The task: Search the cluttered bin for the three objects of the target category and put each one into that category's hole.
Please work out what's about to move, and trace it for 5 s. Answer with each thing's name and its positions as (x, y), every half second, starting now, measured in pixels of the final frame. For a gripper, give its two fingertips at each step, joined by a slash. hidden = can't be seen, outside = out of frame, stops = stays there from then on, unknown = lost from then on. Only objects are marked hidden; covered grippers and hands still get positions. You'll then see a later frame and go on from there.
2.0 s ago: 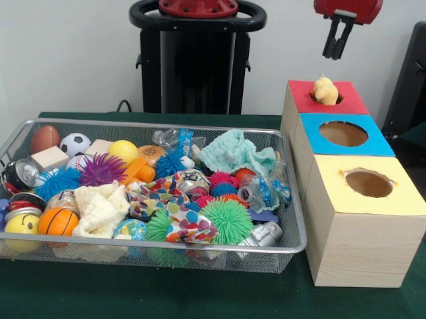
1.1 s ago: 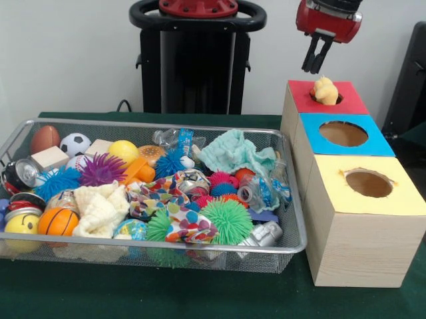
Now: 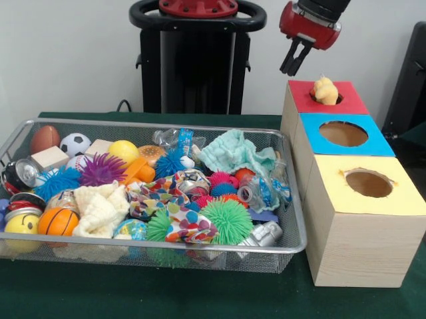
gripper: (284, 74)/(284, 74) (287, 74)/(287, 74) (290, 78)/(290, 78) (301, 83)/(301, 83) (314, 86)/(314, 86) (315, 86)/(315, 86) (315, 89)/(315, 89) (314, 99)/(314, 99) (313, 102)/(313, 102) (313, 98)/(313, 98) (319, 83)/(319, 83)

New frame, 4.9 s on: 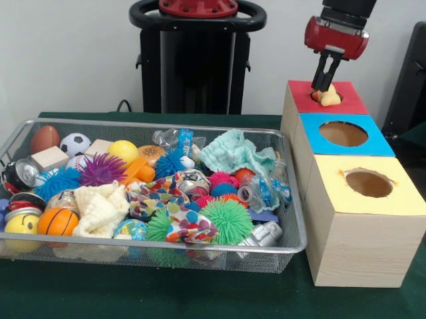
gripper: (317, 88)/(317, 88) (319, 69)/(319, 69) (307, 66)/(307, 66) (299, 70)/(299, 70) (300, 74)/(300, 74) (298, 77)/(298, 77) (296, 81)/(296, 81) (307, 81)/(307, 81) (329, 84)/(329, 84) (331, 97)/(331, 97) (318, 107)/(318, 107)

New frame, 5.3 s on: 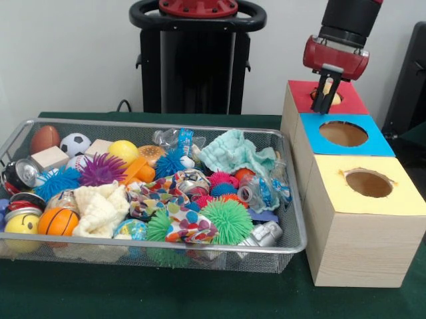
gripper: (316, 112)/(316, 112) (309, 103)/(309, 103) (296, 89)/(296, 89) (300, 74)/(300, 74) (289, 70)/(289, 70) (269, 67)/(269, 67) (266, 52)/(266, 52) (267, 48)/(267, 48) (274, 47)/(274, 47) (279, 47)/(279, 47) (287, 53)/(287, 53)

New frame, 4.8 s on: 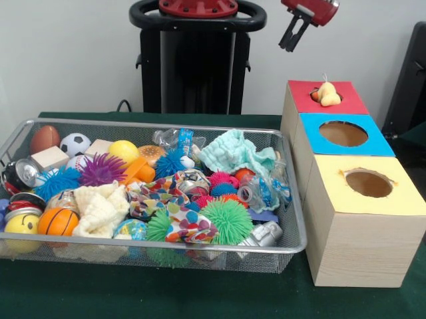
yellow plush duck: (327, 94) (327, 94) (327, 94) (327, 94) (327, 94) (326, 95) (324, 95) (327, 94) (328, 94) (323, 94) (316, 95)
gripper: (282, 48)/(282, 48) (291, 57)/(291, 57) (306, 64)/(306, 64) (325, 74)/(325, 74) (338, 83)/(338, 83) (341, 95)/(341, 95) (330, 105)/(330, 105) (330, 103)/(330, 103) (345, 98)/(345, 98) (338, 98)/(338, 98) (323, 102)/(323, 102)

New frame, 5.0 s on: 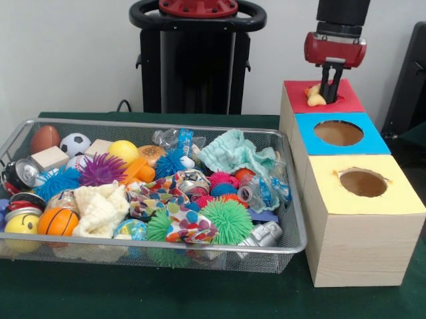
gripper: (322, 102)/(322, 102) (322, 104)/(322, 104) (331, 95)/(331, 95) (326, 31)/(326, 31) outside (340, 15)/(340, 15) (332, 56)/(332, 56) (313, 81)/(313, 81) (311, 82)/(311, 82) (302, 69)/(302, 69) (287, 41)/(287, 41)

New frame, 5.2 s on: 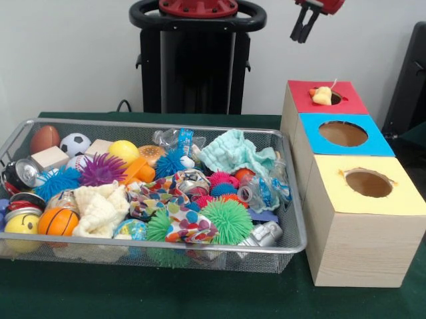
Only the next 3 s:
gripper: (298, 41)/(298, 41) (318, 44)/(318, 44) (338, 59)/(338, 59) (338, 80)/(338, 80) (333, 104)/(333, 104) (324, 114)/(324, 114) (327, 107)/(327, 107)

